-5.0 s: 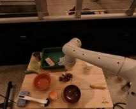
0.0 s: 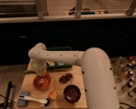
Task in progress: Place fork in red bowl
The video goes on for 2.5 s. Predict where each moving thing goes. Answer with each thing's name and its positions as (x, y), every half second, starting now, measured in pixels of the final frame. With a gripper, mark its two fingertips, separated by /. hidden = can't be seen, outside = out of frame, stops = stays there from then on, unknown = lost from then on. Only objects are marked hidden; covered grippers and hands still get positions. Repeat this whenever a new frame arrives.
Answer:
robot's right gripper: (42, 76)/(41, 77) (42, 76)/(41, 76) (43, 76)/(42, 76) (44, 75)/(42, 76) (47, 75)/(36, 76) (48, 74)/(33, 76)

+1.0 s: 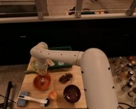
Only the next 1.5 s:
robot's right gripper: (43, 76)/(42, 76) (44, 75)/(42, 76) (47, 75)/(36, 76) (48, 74)/(33, 76)

